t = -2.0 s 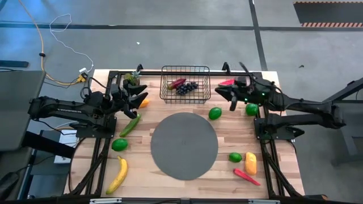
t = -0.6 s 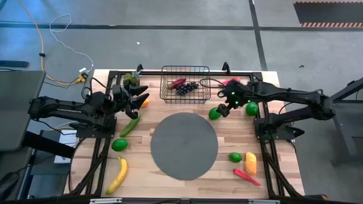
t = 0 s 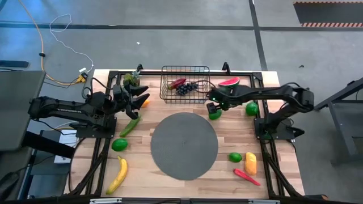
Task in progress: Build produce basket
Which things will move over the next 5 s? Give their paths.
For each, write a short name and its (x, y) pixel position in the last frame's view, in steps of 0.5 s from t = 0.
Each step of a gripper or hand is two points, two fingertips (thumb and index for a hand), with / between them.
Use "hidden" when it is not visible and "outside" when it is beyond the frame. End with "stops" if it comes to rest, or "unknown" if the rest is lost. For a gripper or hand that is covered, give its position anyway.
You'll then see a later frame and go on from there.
green lime: (215, 113) (216, 113) (217, 114) (218, 114) (218, 114) (230, 115) (227, 124) (211, 105) (206, 94) (203, 86) (201, 78)
robot's left gripper: (149, 88)/(150, 94) (149, 88)/(150, 94) (149, 88)/(150, 94) (149, 88)/(150, 94) (149, 88)/(150, 94) (149, 88)/(150, 95) (149, 88)/(151, 94) (150, 91)/(150, 97) (156, 94)/(156, 102) stops
robot's right gripper: (213, 110)/(225, 106) (212, 114)/(224, 109) (212, 116)/(224, 111) (211, 114)/(223, 110) (212, 114)/(222, 111) (225, 117)/(233, 109) (225, 129)/(231, 123) (205, 107)/(207, 97) (206, 106)/(208, 95) (206, 104)/(208, 94) (196, 84)/(202, 75)

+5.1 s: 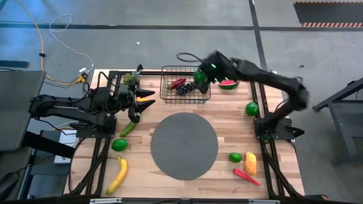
human hand: outside (214, 202)/(217, 193) (212, 202)/(215, 194) (210, 201)/(213, 195) (209, 200)/(211, 195) (208, 198)/(211, 193) (207, 194)/(211, 188) (206, 194)/(209, 189) (204, 201)/(206, 197) outside outside
robot's right gripper: (196, 82)/(202, 73) (195, 86)/(198, 76) (197, 87)/(199, 77) (196, 86)/(199, 76) (195, 88)/(197, 79) (192, 87)/(195, 77) (192, 87)/(195, 78) (191, 88)/(194, 76) (189, 84)/(192, 72) (202, 92)/(206, 80) (215, 94)/(218, 82)

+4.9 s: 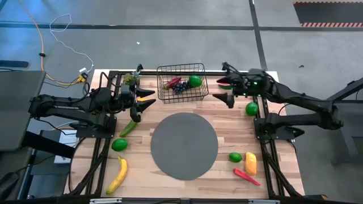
robot's left gripper: (155, 92)/(156, 100) (155, 92)/(156, 99) (155, 92)/(156, 99) (155, 92)/(156, 99) (155, 92)/(156, 99) (155, 92)/(156, 99) (155, 91)/(156, 98) (145, 112)/(149, 120) (132, 114)/(140, 122) (129, 119)/(137, 127) (129, 122)/(136, 129)
robot's right gripper: (213, 94)/(217, 82) (215, 89)/(218, 81) (214, 92)/(218, 83) (214, 92)/(218, 82) (221, 100)/(225, 89) (220, 98)/(222, 88) stops

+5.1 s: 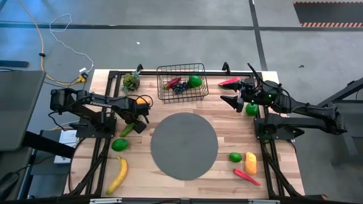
green cucumber: (130, 126) (130, 127) (145, 117) (160, 90) (167, 99) (171, 90) (181, 80) (179, 86) (177, 90) (176, 95) (180, 98)
robot's left gripper: (130, 123)/(137, 129) (133, 124)/(137, 128) (149, 113)/(151, 116) (164, 87)/(166, 92) (171, 94)/(171, 99) (175, 85)/(176, 90) (184, 77)/(186, 82) (182, 85)/(183, 89) (179, 91)/(180, 95) (179, 94)/(180, 99) (180, 93)/(181, 99)

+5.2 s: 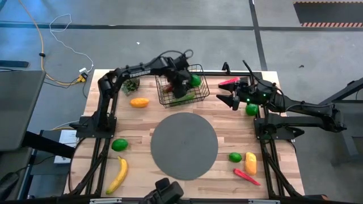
robot's left gripper: (182, 86)/(184, 93) (194, 72)/(197, 77) (189, 64)/(191, 70) (163, 82)/(163, 88) (154, 81)/(153, 88) stops
robot's right gripper: (216, 95)/(218, 87) (217, 94)/(219, 86) (217, 94)/(219, 86) (217, 94)/(219, 86) (217, 95)/(219, 86) (217, 94)/(219, 86) (214, 94)/(218, 84) (214, 91)/(221, 84) (218, 91)/(227, 86) (225, 91)/(236, 88) (234, 91)/(248, 90)

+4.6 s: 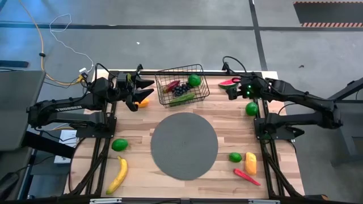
green lime: (252, 109) (252, 109) (252, 109) (252, 109) (252, 109) (251, 110) (251, 110) (250, 109) (238, 100) (223, 89) (216, 85)
robot's right gripper: (227, 91)/(239, 88) (236, 92)/(250, 91) (243, 107)/(257, 105) (245, 100)/(259, 101) (245, 105)/(259, 106) (244, 110)/(258, 111) (245, 111)/(259, 112) (246, 110)/(256, 110) (227, 93)/(236, 90) (211, 84)/(212, 77) (210, 92)/(210, 81)

